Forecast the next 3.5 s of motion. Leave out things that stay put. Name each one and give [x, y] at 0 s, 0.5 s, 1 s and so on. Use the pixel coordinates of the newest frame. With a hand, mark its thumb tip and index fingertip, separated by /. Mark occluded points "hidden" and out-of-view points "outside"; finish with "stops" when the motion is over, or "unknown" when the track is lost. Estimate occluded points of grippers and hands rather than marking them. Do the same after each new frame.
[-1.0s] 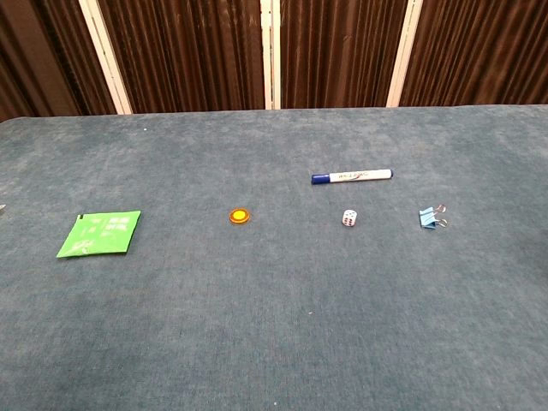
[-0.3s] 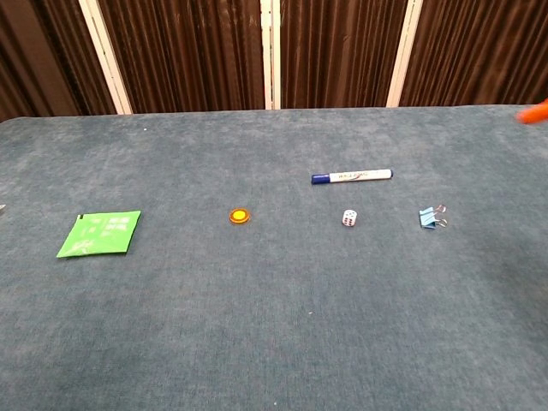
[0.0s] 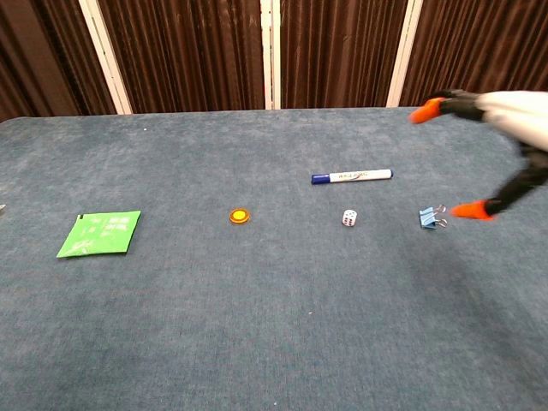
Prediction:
small white die: [349, 218] [349, 218] [349, 218] [349, 218] [349, 218] [343, 214] [344, 166] [367, 179]
robot hand with orange fingertips: [453, 212]/[412, 119] [319, 229]/[307, 181] [319, 220]/[315, 199] [340, 222]/[337, 206] [350, 223]/[346, 209] [345, 219]/[341, 206] [347, 171]/[343, 158] [378, 150]/[365, 125]

